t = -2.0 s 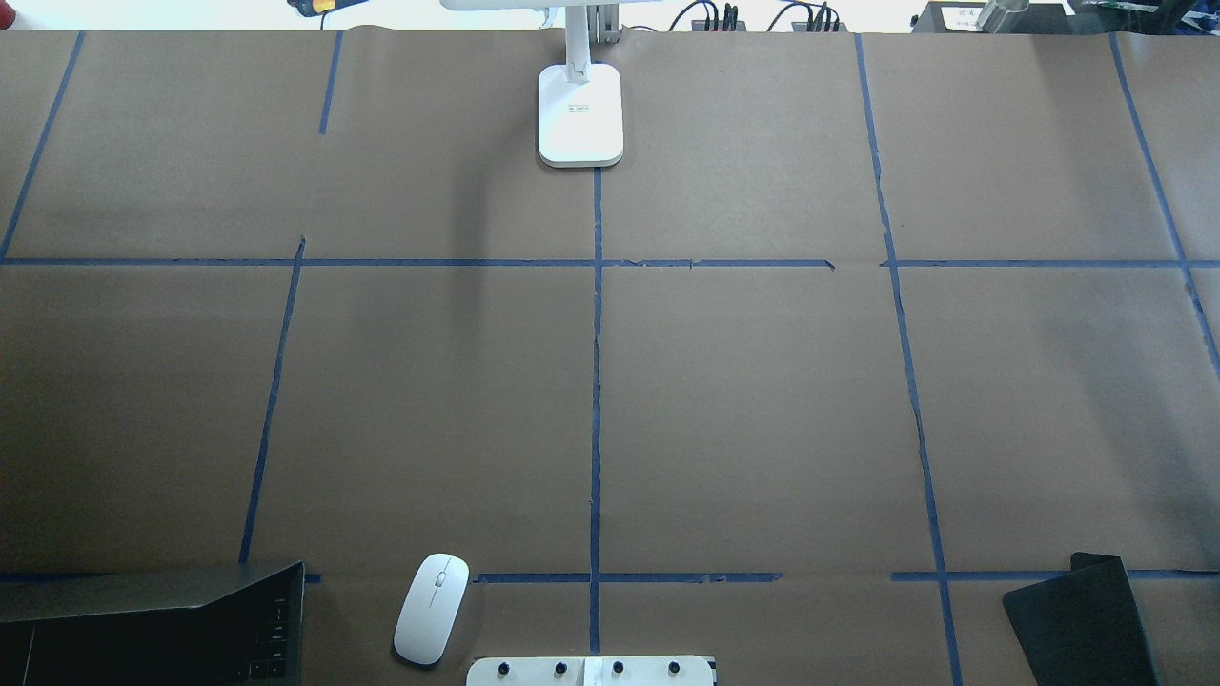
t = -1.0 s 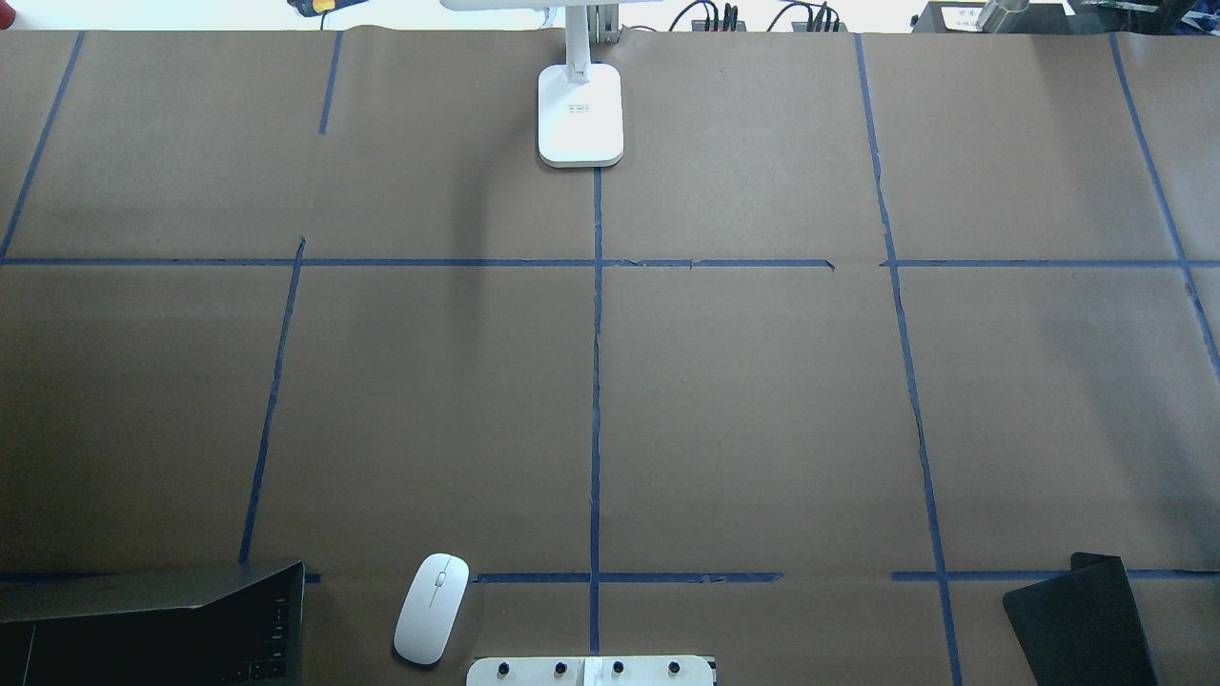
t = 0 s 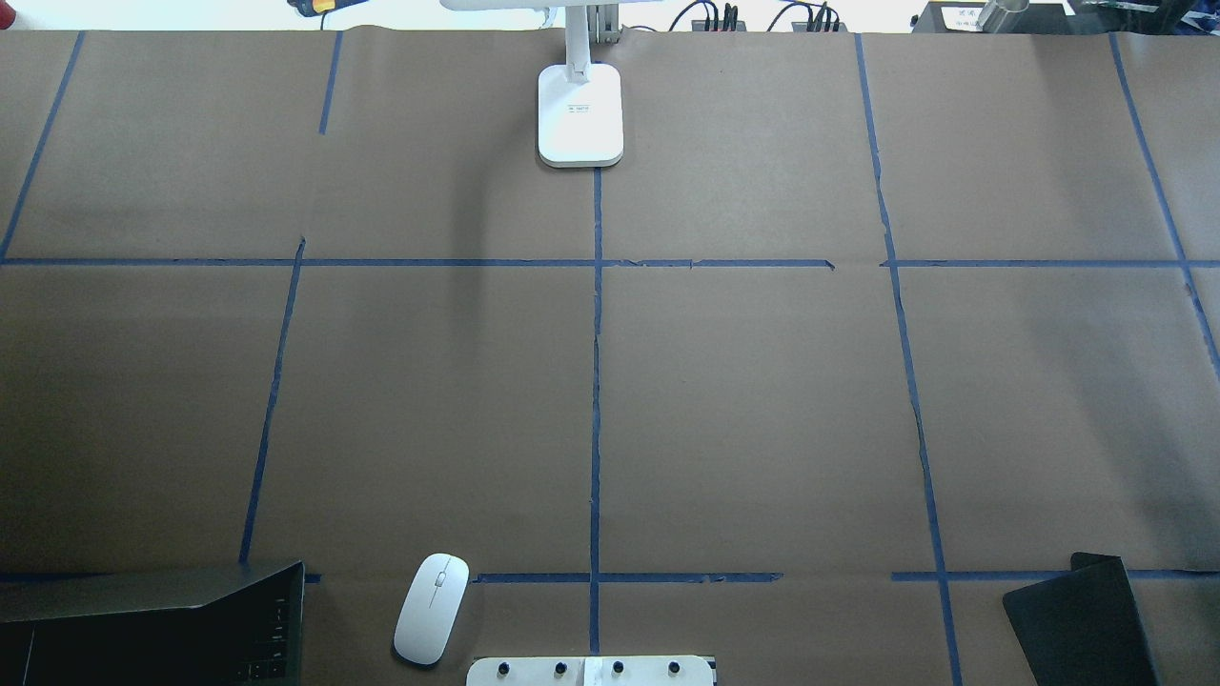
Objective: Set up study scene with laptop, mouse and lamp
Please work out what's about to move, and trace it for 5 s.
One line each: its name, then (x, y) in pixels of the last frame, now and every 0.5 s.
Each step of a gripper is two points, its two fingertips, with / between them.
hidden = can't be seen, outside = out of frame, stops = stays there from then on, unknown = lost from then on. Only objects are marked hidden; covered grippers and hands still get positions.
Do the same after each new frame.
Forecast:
robot's left gripper: outside outside outside outside/(9, 504) outside (11, 532)/(5, 630) (9, 548)/(16, 641) outside/(25, 630) outside/(20, 591) outside/(2, 595) outside

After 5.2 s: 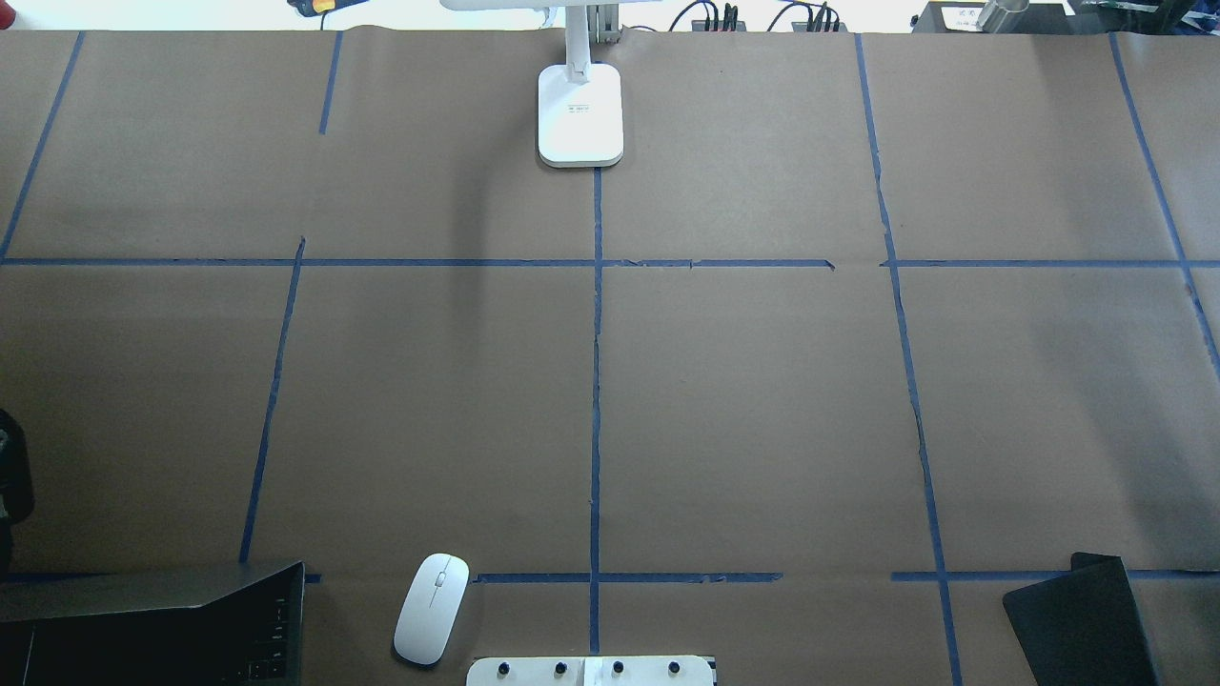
open grey laptop: (162, 636) (162, 636) (162, 636) (172, 617) (186, 587) (208, 533) (275, 443) (377, 363) (465, 307) (493, 281) (510, 259)
robot's left gripper: outside (7, 583)/(13, 669) (22, 598)/(26, 655) (36, 591)/(38, 613) (73, 521)/(74, 528) (138, 422)/(139, 426) (226, 315)/(227, 319) (355, 237)/(355, 241) (447, 191)/(448, 194) (489, 166)/(489, 170) (512, 148)/(513, 152)

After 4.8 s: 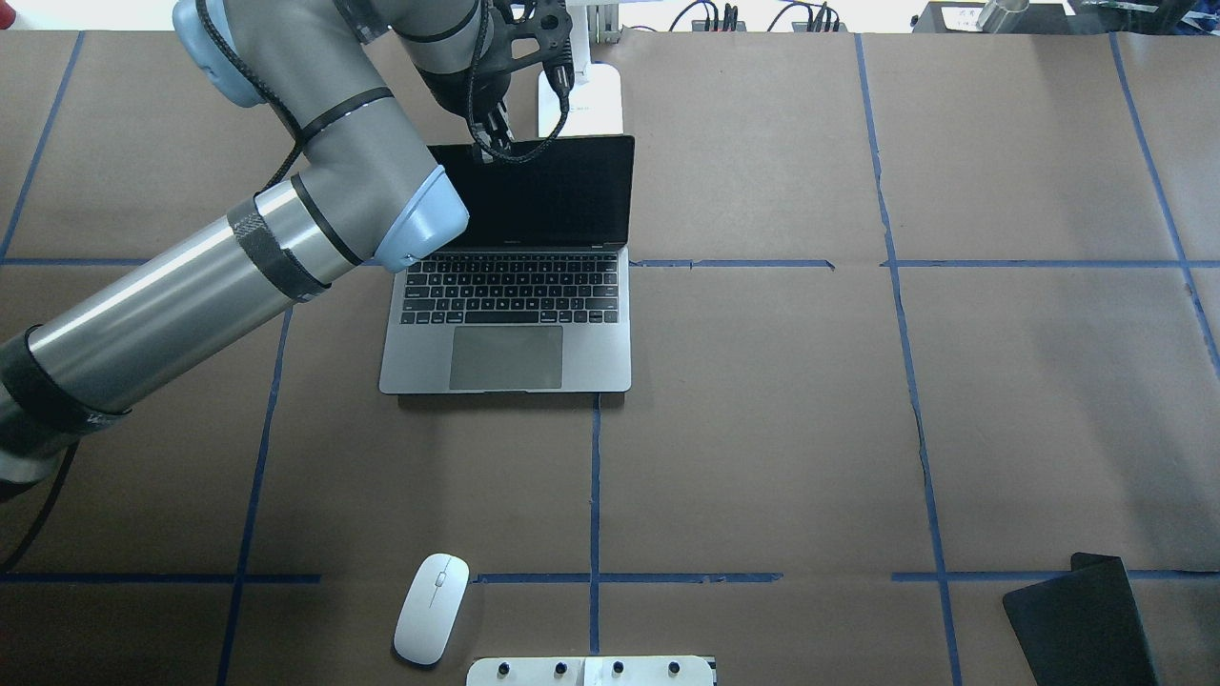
robot's left gripper: (507, 154)/(507, 157) (513, 137)/(514, 146) (492, 123)/(499, 168) (452, 110)/(470, 187) (375, 179)/(411, 244) (298, 244)/(343, 300) (261, 276)/(317, 323) (260, 310)/(324, 341) (255, 330)/(325, 349) stops
robot's right gripper: outside outside outside outside (1208, 338)/outside (1098, 374)/(1167, 383) (1101, 465)/(1173, 487) (1088, 529)/(1159, 548) (1083, 554)/(1154, 568) (1078, 576)/(1144, 586) (1096, 586)/(1118, 589)

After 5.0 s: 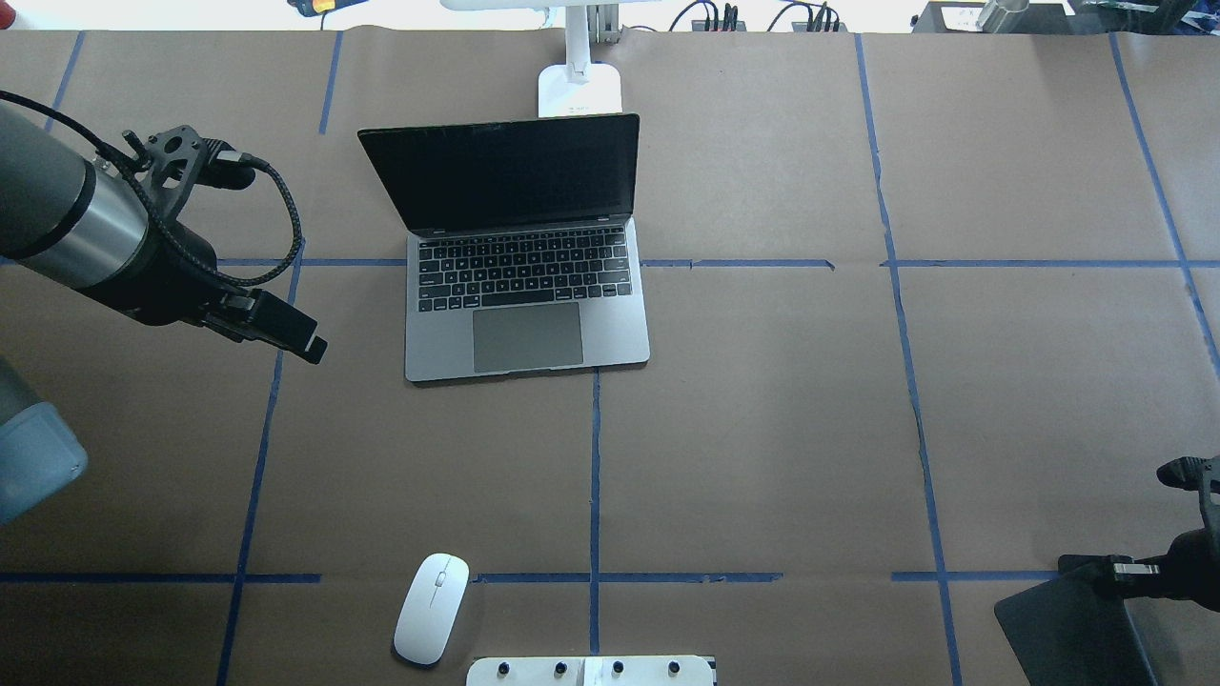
black mouse pad: (1075, 635) (1026, 614) (934, 512) (833, 379) (766, 292) (761, 282) stops
robot's left gripper: (249, 334)/(320, 353) (264, 365)/(337, 380) (283, 405)/(358, 419) (285, 405)/(361, 420) (291, 413)/(367, 430) (302, 433)/(378, 453) (330, 474)/(403, 503) (354, 544)/(427, 577) (379, 585)/(448, 623) (385, 584)/(453, 623) (406, 580)/(472, 619)
robot's right gripper: (1096, 586)/(1118, 589) (1059, 554)/(1060, 555) (972, 452)/(973, 452) (877, 323)/(878, 323) (814, 242)/(814, 242) (799, 227)/(800, 227) (788, 210)/(820, 226) (865, 158)/(919, 193) (951, 195)/(1006, 223) (983, 220)/(1038, 245) (989, 226)/(1045, 250)

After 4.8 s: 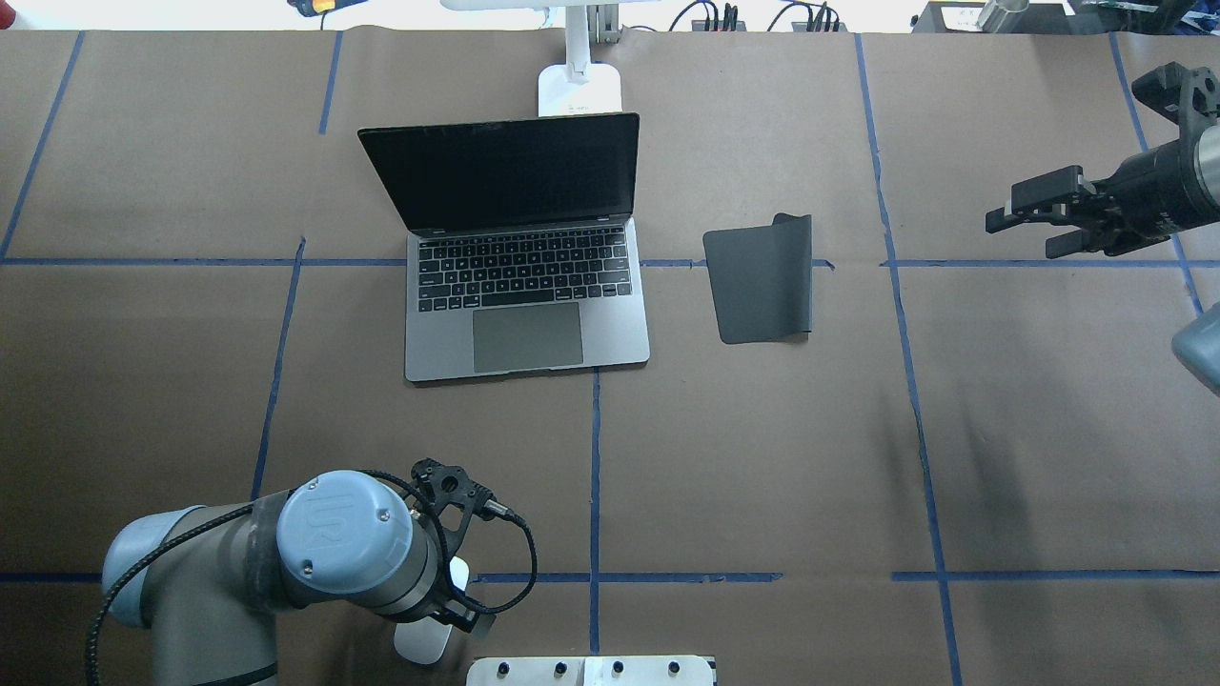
white computer mouse: (431, 608) (431, 608) (431, 608) (431, 608) (432, 605) (473, 566) (552, 485) (637, 401) (722, 335) (761, 298) (761, 282)
robot's left gripper: (400, 581)/(467, 619) (406, 581)/(472, 619) (405, 581)/(469, 619) (406, 583)/(464, 618) (412, 586)/(461, 614) (447, 556)/(492, 581) (533, 465)/(580, 487) (622, 380)/(669, 395) (710, 321)/(756, 331) (744, 283)/(790, 291) (739, 271)/(784, 276)
robot's right gripper: (989, 225)/(1044, 250) (990, 226)/(1045, 250) (990, 227)/(1045, 251) (988, 228)/(1044, 252) (986, 228)/(1041, 252) (989, 226)/(1044, 250) (1002, 222)/(1056, 248) (1022, 224)/(1077, 251) (1037, 232)/(1093, 260) (1041, 238)/(1097, 267) (1046, 246)/(1102, 274)

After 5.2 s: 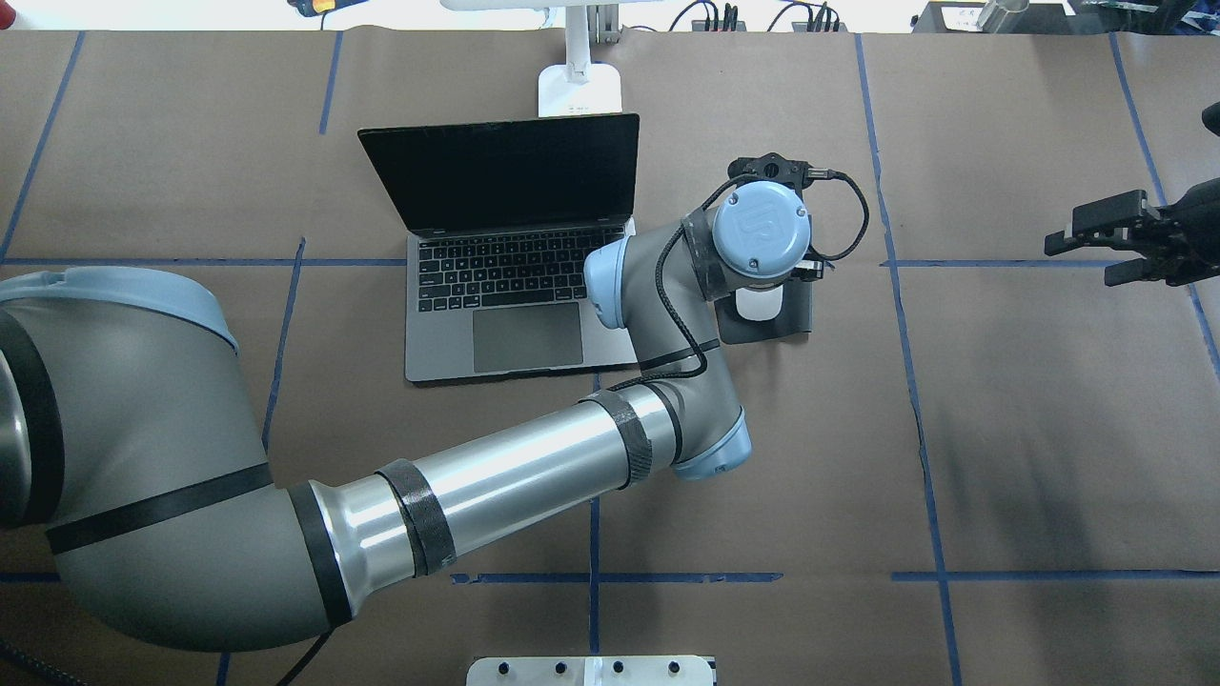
robot's left gripper: (735, 270)/(780, 275) (738, 271)/(782, 275) (746, 270)/(790, 274) (745, 271)/(799, 276) (759, 262)/(829, 268) (785, 249)/(860, 253) (763, 252)/(841, 254) (707, 270)/(789, 272) (593, 284)/(671, 294) (406, 263)/(476, 281) (168, 208)/(230, 237)
robot's right gripper: (1047, 248)/(1103, 277) (1048, 250)/(1104, 278) (1048, 250)/(1103, 278) (1049, 251)/(1105, 280) (1050, 250)/(1106, 279) (1055, 253)/(1111, 282) (1067, 257)/(1124, 286) (1075, 258)/(1131, 288) (1092, 257)/(1148, 288) (1129, 258)/(1186, 283) (1202, 271)/outside

